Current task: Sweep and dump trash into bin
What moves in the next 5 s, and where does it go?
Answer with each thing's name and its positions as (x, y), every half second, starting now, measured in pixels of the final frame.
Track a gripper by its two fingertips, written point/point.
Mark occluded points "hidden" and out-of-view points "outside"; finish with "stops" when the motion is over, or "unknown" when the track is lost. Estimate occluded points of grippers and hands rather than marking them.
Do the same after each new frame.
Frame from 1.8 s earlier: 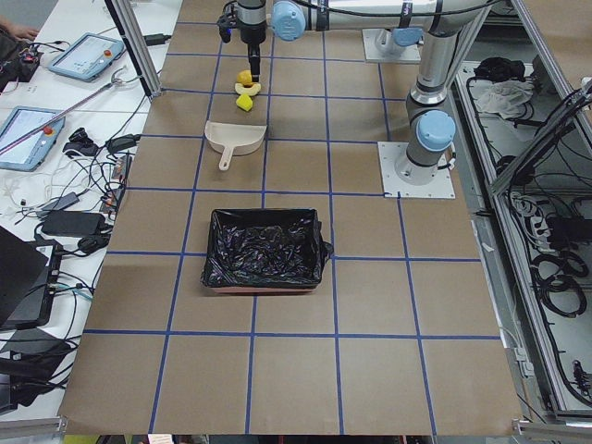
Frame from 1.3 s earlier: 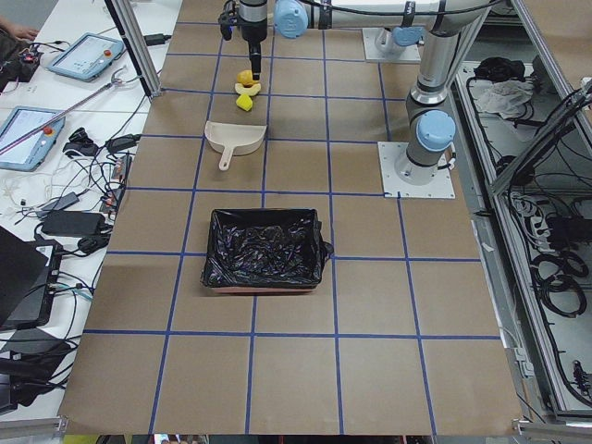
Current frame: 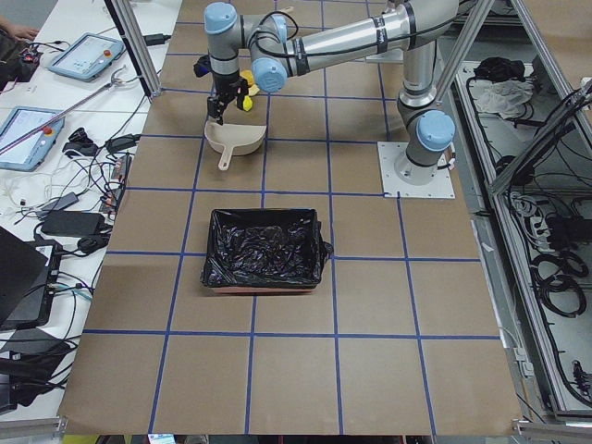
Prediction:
hand brush with black bristles: (258, 20) (258, 20) (258, 20) (258, 21) (258, 22) (259, 23) (260, 24) (262, 30) (265, 38) (266, 46) (264, 52)
robot's left gripper: (219, 138)/(241, 125) (214, 148)/(240, 142) (210, 154)/(236, 152) (213, 156)/(236, 155) (215, 159)/(237, 158) (216, 162)/(237, 161) (219, 163)/(237, 162) (222, 164)/(235, 163) stops
robot's right gripper: (276, 4)/outside (279, 15)/(277, 4) (284, 19)/(281, 9) (285, 20)/(282, 12) (284, 18)/(283, 15) (285, 16)/(284, 13) (287, 20)/(287, 16) (290, 31)/(290, 27) (293, 40)/(293, 36) (294, 50)/(294, 46) (293, 57)/(294, 52)

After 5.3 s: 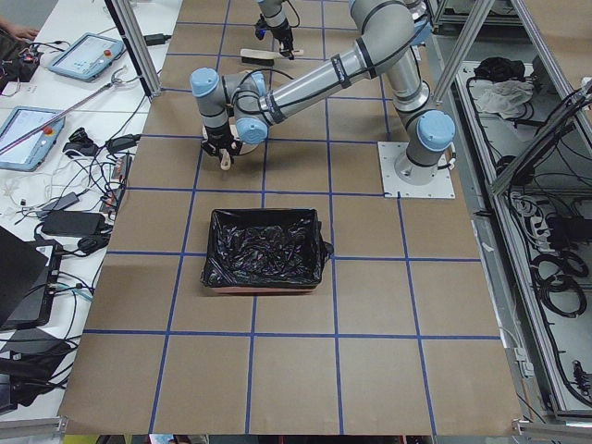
hand brush with black bristles: (264, 56) (261, 60) (259, 65) (257, 70) (254, 76) hidden hidden hidden hidden (257, 117) (257, 120)
orange-yellow potato: (247, 78) hidden hidden hidden hidden hidden hidden (232, 108) (229, 115) (228, 119) hidden
robot's right gripper: (293, 60)/(293, 55) (289, 66)/(290, 62) (288, 72)/(290, 68) (284, 81)/(286, 77) (281, 87)/(283, 83) (277, 95)/(279, 91) (279, 101)/(281, 97) (281, 110)/(283, 106) (285, 117)/(286, 113) (282, 125)/(284, 121) (279, 128)/(282, 125)

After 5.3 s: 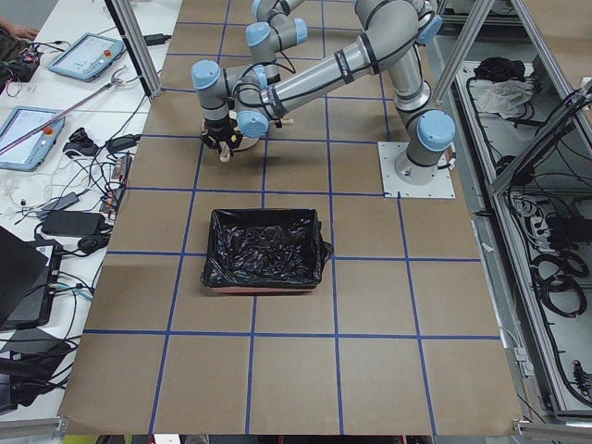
beige dustpan: (231, 134) (231, 134) (231, 134) (230, 133) (229, 131) (227, 128) (225, 125) (224, 123) (221, 138) (218, 160) (225, 185)
hand brush with black bristles: (256, 121) (259, 119) hidden hidden hidden hidden (261, 42) (257, 28) (253, 20) stops
yellow sponge piece: (231, 133) (231, 133) (231, 133) (230, 132) (227, 130) (225, 127) (222, 125) hidden hidden (216, 162) (225, 185)
orange-yellow potato: hidden hidden hidden (212, 125) (210, 123) (207, 119) (204, 116) (201, 116) (198, 132) (196, 153) (203, 176)
robot's left gripper: (223, 155)/(232, 155) (223, 155)/(232, 155) (223, 155)/(232, 155) (223, 155)/(232, 155) (223, 155)/(232, 154) (223, 151)/(232, 151) (223, 150)/(232, 149) (225, 152)/(235, 151) (228, 164)/(239, 162) (236, 189)/(246, 185) (245, 214)/(256, 208)
robot's right gripper: (280, 129)/(283, 126) (283, 129)/(286, 125) (291, 124)/(294, 120) (295, 112)/(297, 108) (293, 86)/(295, 82) (295, 61)/(296, 57) (291, 44)/(292, 39) (286, 21)/(286, 17) (280, 10)/(280, 7) (275, 11)/(274, 8) (276, 14)/(276, 11)

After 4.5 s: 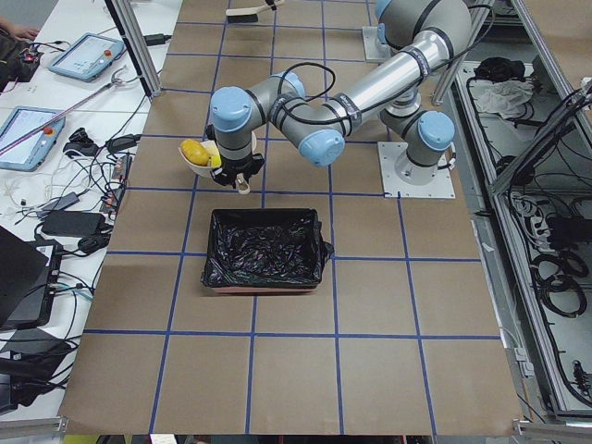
beige dustpan: (217, 158) (224, 183) (231, 208) (240, 228) (250, 244) (260, 260) (261, 262) (261, 264) (261, 264) (255, 253) (249, 243)
yellow sponge piece: (216, 160) (224, 184) (233, 207) (242, 227) (252, 242) (262, 258) (261, 261) (260, 264) (260, 266) (261, 263) (261, 260)
orange-yellow potato: (195, 152) (203, 175) (210, 197) (219, 215) (230, 228) (240, 241) (239, 241) (238, 241) (237, 241) hidden hidden
robot's left gripper: (235, 187)/(246, 183) (245, 212)/(255, 206) (255, 239)/(267, 234) (261, 258)/(273, 253) (272, 280)/(285, 276) (278, 291)/(291, 288) (277, 293)/(291, 291) (265, 289)/(279, 288) (251, 285)/(266, 285) (245, 275)/(259, 275) (237, 262)/(252, 263)

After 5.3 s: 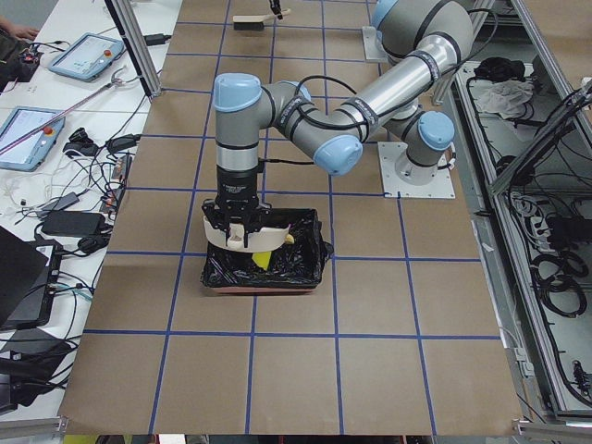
beige dustpan: (246, 237) (244, 199) (242, 160) (240, 122) (238, 122) (237, 124) (235, 127) (232, 130) (231, 133) (230, 136) (229, 139)
robot's left gripper: (229, 242)/(244, 243) (221, 199)/(235, 201) (220, 148)/(232, 150) (225, 138)/(235, 139) (227, 147)/(236, 147) (223, 148)/(232, 147) (216, 144)/(225, 144) (216, 149)/(225, 149) (215, 149)/(224, 149) (214, 151)/(223, 151) (213, 158)/(224, 158)
robot's right gripper: (281, 20)/(281, 17) (281, 21)/(281, 16) (281, 21)/(281, 15) (275, 16)/(275, 7) outside outside outside outside outside stops

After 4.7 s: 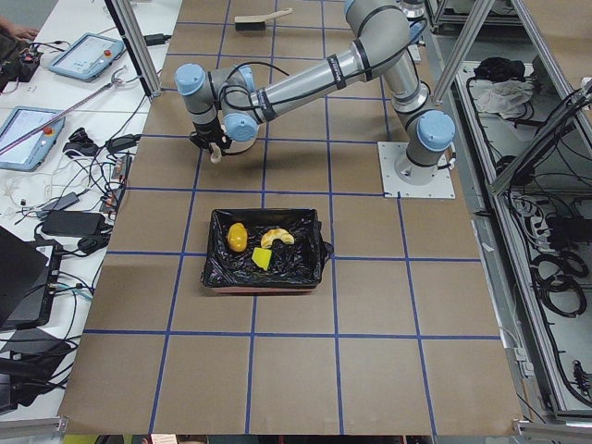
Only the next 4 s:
robot's left gripper: (214, 156)/(224, 155) (213, 158)/(224, 157) (207, 146)/(225, 146) (207, 160)/(229, 158) (213, 188)/(238, 181) (205, 154)/(228, 144) (207, 115)/(225, 101) (216, 98)/(228, 78) (233, 80)/(238, 60)

